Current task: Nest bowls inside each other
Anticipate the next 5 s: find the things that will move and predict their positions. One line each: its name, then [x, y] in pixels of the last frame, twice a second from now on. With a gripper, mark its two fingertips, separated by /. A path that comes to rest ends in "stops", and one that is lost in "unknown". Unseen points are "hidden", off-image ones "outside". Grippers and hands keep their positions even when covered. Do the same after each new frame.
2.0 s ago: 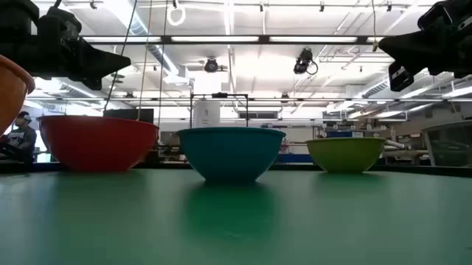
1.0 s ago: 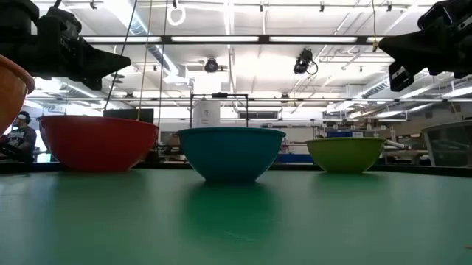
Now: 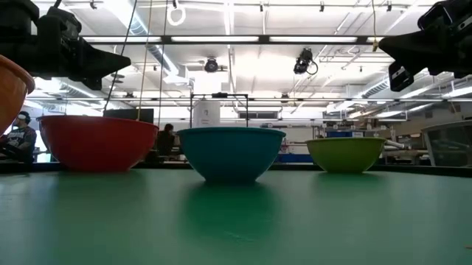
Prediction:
orange bowl: [9, 92] [9, 92] [9, 92] [9, 92] [9, 92] [9, 92] [9, 92] [9, 94] [17, 116] [37, 100] [40, 104]
robot's left gripper: [128, 62]/[128, 61] [128, 58]/[128, 57] [132, 61]/[131, 60] [152, 67]/[150, 59] [162, 52]/[155, 41] [127, 75]/[117, 59] [56, 93]/[37, 69] [60, 106]/[44, 87] [89, 107]/[82, 94] [120, 39]/[114, 21] [108, 37]/[101, 20]
robot's right gripper: [382, 44]/[381, 45] [376, 32]/[375, 33] [364, 61]/[365, 62] [343, 95]/[344, 97] [282, 81]/[291, 91] [204, 88]/[218, 103] [88, 43]/[111, 75] [6, 85]/[56, 111] [16, 124]/[46, 135] [41, 126]/[41, 126] [84, 62]/[85, 62]

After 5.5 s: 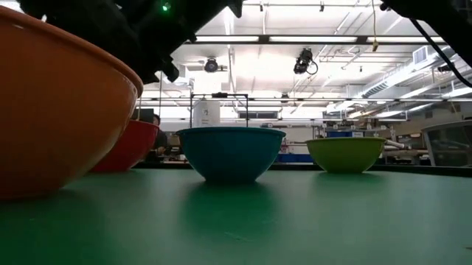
orange bowl: [43, 107] [53, 107] [75, 94] [88, 110] [100, 125] [108, 135] hidden hidden hidden hidden hidden
green bowl: [345, 154] [345, 154] [345, 154] [345, 154] [345, 154] [345, 154] [345, 154] [345, 154] [330, 152] [272, 110] [246, 83]
robot's left gripper: [110, 47]/[105, 34] [117, 58]/[113, 47] [121, 13]/[118, 2] outside [120, 4]/outside [119, 32]/[119, 26] [115, 55]/[117, 51] [125, 66]/[128, 64] [149, 87]/[152, 87] [192, 58]/[191, 64] [212, 69]/[206, 83]
robot's right gripper: [82, 88]/[99, 95] [89, 121]/[99, 125] [130, 79]/[132, 80] [162, 64]/[164, 65] [159, 98]/[165, 102] [169, 83]/[186, 90] [260, 111]/[270, 112] [313, 142]/[323, 140] [311, 146]/[312, 146] [282, 96]/[281, 96] [273, 69]/[272, 68]

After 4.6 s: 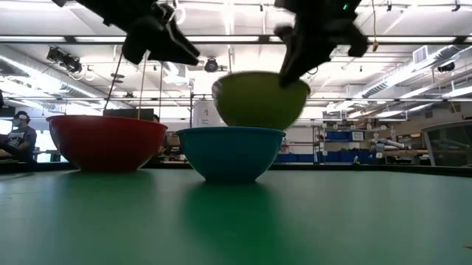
green bowl: [260, 102] [245, 83] [236, 90] [221, 104] [212, 93] [179, 87] [121, 116] hidden hidden hidden hidden
teal bowl: [231, 152] [231, 152] [231, 152] [231, 152] [231, 152] [231, 152] [231, 152] [231, 152] [231, 151] [218, 138] [148, 93]
robot's left gripper: [198, 54]/[197, 62] [213, 72]/[208, 83] [205, 78]/[205, 79] [191, 74]/[191, 75] [191, 62]/[191, 62] [152, 59]/[152, 59] [111, 80]/[111, 81] [103, 89]/[106, 101] [160, 80]/[165, 78] [163, 78]/[169, 74] [134, 61]/[142, 54]
robot's right gripper: [280, 85]/[279, 85] [272, 68]/[270, 67] [271, 9]/[262, 14] outside [265, 1]/[266, 8] [257, 26]/[262, 29] [257, 24]/[262, 27] [251, 67]/[258, 73] [243, 133]/[254, 133] [233, 154]/[234, 154] [164, 102]/[165, 103]

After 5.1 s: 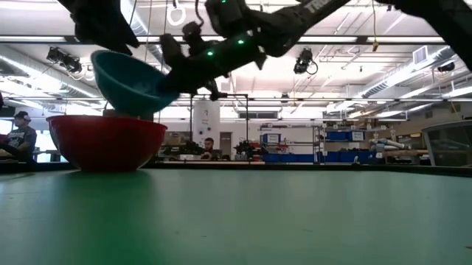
teal bowl: [134, 84] [119, 91] hidden hidden hidden hidden hidden hidden hidden hidden hidden
robot's left gripper: [132, 56]/[139, 47] [127, 49]/[135, 40] [128, 52]/[136, 45] [121, 70]/[130, 65] [121, 92]/[130, 85] [155, 78]/[157, 63] [202, 58]/[202, 41] [217, 53]/[218, 37] [216, 55]/[218, 39] [216, 57]/[217, 41] [209, 59]/[211, 38]
robot's right gripper: [156, 91]/[157, 93] [141, 95]/[144, 97] [143, 105]/[154, 113] [137, 105]/[150, 114] [173, 52]/[183, 64] [312, 84]/[310, 96] outside outside outside outside [300, 81]/[300, 82]

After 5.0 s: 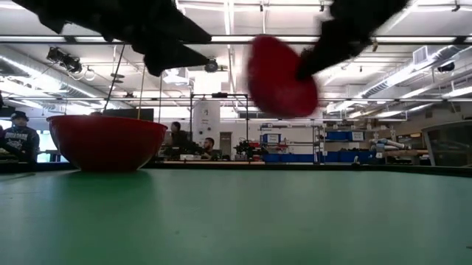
small red bowl: [281, 79] [218, 88] [206, 80] [188, 74] [171, 77] [141, 85] [116, 96] hidden hidden hidden hidden
robot's left gripper: [209, 59]/[211, 38] [192, 68]/[202, 58] [177, 77]/[190, 76] [177, 78]/[177, 78] [168, 73]/[169, 73] [126, 88]/[127, 88] [100, 107]/[101, 107] [94, 121]/[102, 124] [107, 86]/[116, 85] [138, 46]/[134, 38] [137, 23]/[137, 23]
robot's right gripper: [300, 81]/[300, 82] [237, 92]/[240, 93] [226, 86]/[229, 86] [205, 65]/[212, 67] [246, 15]/[263, 17] [250, 17]/[267, 16] [243, 38]/[260, 35] [240, 70]/[255, 66] [250, 44]/[260, 49] [309, 4]/[309, 6] outside

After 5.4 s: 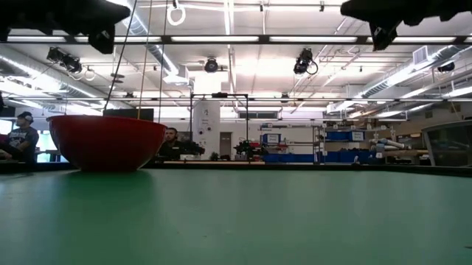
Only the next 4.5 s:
robot's left gripper: [130, 14]/[130, 14] [117, 21]/[117, 21] [107, 25]/[107, 25] [109, 42]/[109, 42] [111, 53]/[111, 53] [114, 55]/[114, 54] [112, 41]/[112, 41] [118, 41]/[118, 41] [122, 53]/[122, 53] [122, 59]/[122, 58]
robot's right gripper: [342, 8]/[342, 8] [336, 20]/[336, 20] [370, 26]/[370, 27] [380, 38]/[380, 39] [377, 51]/[377, 52] [382, 46]/[381, 47] [382, 43]/[380, 45] [385, 36]/[385, 36] [379, 56]/[378, 57] [379, 53]/[378, 55]

